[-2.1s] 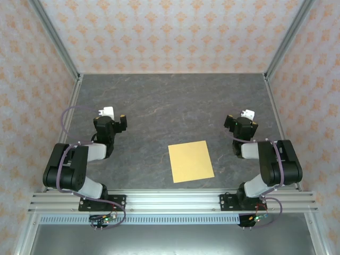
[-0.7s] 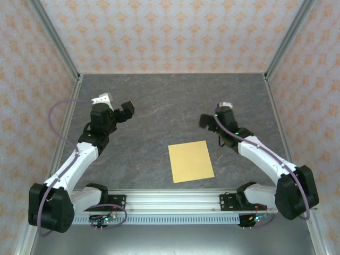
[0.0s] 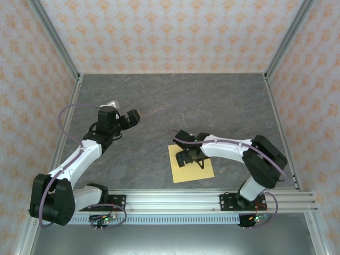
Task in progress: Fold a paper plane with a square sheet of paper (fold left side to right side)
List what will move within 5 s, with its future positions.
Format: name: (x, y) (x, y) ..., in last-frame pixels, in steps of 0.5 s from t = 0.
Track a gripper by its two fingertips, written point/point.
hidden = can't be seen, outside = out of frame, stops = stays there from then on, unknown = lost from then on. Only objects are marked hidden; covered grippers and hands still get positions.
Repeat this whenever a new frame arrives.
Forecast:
yellow paper sheet: (190, 161) (182, 157) (178, 144) (177, 141) (177, 141) (176, 141) (175, 140) (173, 140) (177, 131) (189, 94) (194, 72)
robot's left gripper: (121, 121)/(136, 114) (121, 122)/(136, 115) (122, 122)/(138, 116) (154, 128)/(164, 123) (164, 135)/(173, 130) (162, 136)/(171, 131) (162, 136)/(171, 131) (160, 129)/(169, 124) (143, 118)/(152, 110) (148, 104)/(152, 92) (173, 97)/(172, 83)
robot's right gripper: (183, 161)/(201, 155) (174, 156)/(192, 150) (166, 137)/(182, 132) (175, 137)/(192, 134) (181, 145)/(199, 145) (181, 145)/(199, 146) (173, 141)/(188, 144) (176, 142)/(181, 144) (183, 126)/(185, 128) (192, 91)/(192, 93) (200, 70)/(198, 72)

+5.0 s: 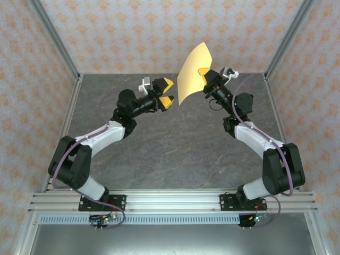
yellow paper sheet: (194, 72) (189, 77) (185, 82) (181, 113) (175, 136) (172, 139) (172, 141) (175, 141) stops
robot's left gripper: (173, 97)/(172, 83) (178, 86)/(175, 79) (176, 84)/(176, 84) (173, 110)/(173, 110) (166, 131)/(166, 131) (161, 136)/(161, 136) (159, 135)/(162, 134) (168, 129)/(175, 125) (172, 130)/(178, 126) stops
robot's right gripper: (200, 70)/(198, 72) (195, 71)/(194, 73) (199, 78)/(197, 80) (211, 98)/(219, 103) (194, 123)/(198, 125) (183, 135)/(186, 136) (182, 137)/(185, 139) (182, 137)/(185, 138) (184, 128)/(190, 132) (179, 125)/(183, 129) (181, 129)/(181, 130)

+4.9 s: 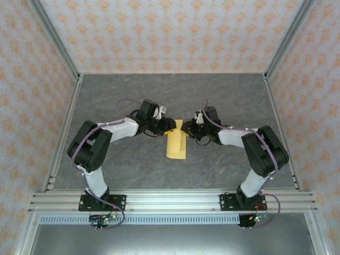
robot's left gripper: (173, 130)/(177, 128) (165, 136)/(172, 133) (166, 138)/(173, 136) stops
robot's right gripper: (180, 129)/(181, 130) (183, 131)/(184, 132) (184, 132)/(187, 134) (192, 125)/(199, 129) (193, 126)/(202, 129) (192, 126)/(201, 129) (191, 125)/(200, 129) (191, 125)/(199, 129) (188, 131)/(189, 131) (185, 137)/(185, 137) (185, 139)/(185, 139)

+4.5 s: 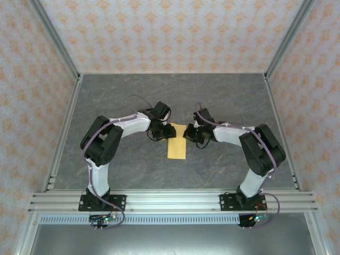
robot's left gripper: (167, 139)/(174, 137) (167, 138)/(174, 137) (168, 130)/(174, 129) (176, 135)/(178, 135) (172, 140)/(174, 139) (163, 138)/(165, 138) (173, 134)/(175, 133) (173, 135)/(174, 135) (173, 135)/(174, 135) (173, 136)/(174, 135) (174, 140)/(176, 139)
robot's right gripper: (185, 137)/(185, 137) (185, 139)/(185, 139) (185, 139)/(185, 139) (185, 139)/(185, 139) (185, 139)/(185, 139) (185, 139)/(185, 139) (185, 139)/(185, 139) (185, 138)/(185, 138) (177, 124)/(177, 125) (177, 129)/(178, 129) (178, 129)/(178, 129)

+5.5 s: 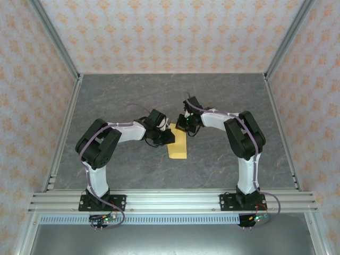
robot's left gripper: (173, 143)/(174, 142) (172, 151)/(173, 150) (172, 156)/(173, 156) (170, 148)/(171, 148) (173, 147)/(175, 147) (173, 147)/(174, 147) (173, 147)/(175, 147) (175, 142)/(176, 142) (174, 138)/(175, 137) (174, 132)/(175, 132) (170, 121)/(171, 120)
robot's right gripper: (178, 129)/(178, 129) (178, 129)/(178, 129) (178, 129)/(178, 129) (177, 129)/(178, 129) (177, 129)/(177, 129) (181, 123)/(183, 124) (182, 152)/(182, 153) stops

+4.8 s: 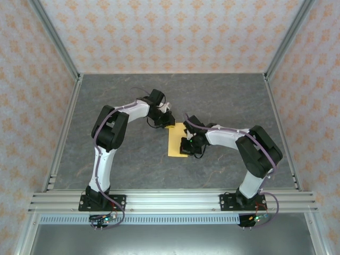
robot's left gripper: (173, 126)/(174, 126) (169, 121)/(171, 120) (153, 116)/(156, 114) (171, 135)/(174, 133) (171, 134)/(174, 133) (171, 134)/(175, 133) (171, 134)/(175, 133) (167, 127)/(173, 126) (171, 142)/(180, 146) (180, 148)/(191, 157) (179, 147)/(190, 157)
robot's right gripper: (183, 154)/(183, 154) (183, 154)/(183, 154) (186, 138)/(194, 140) (187, 137)/(195, 140) (187, 141)/(194, 144) (184, 146)/(191, 149) (182, 146)/(190, 149) (181, 139)/(187, 143) (180, 134)/(184, 136) stops

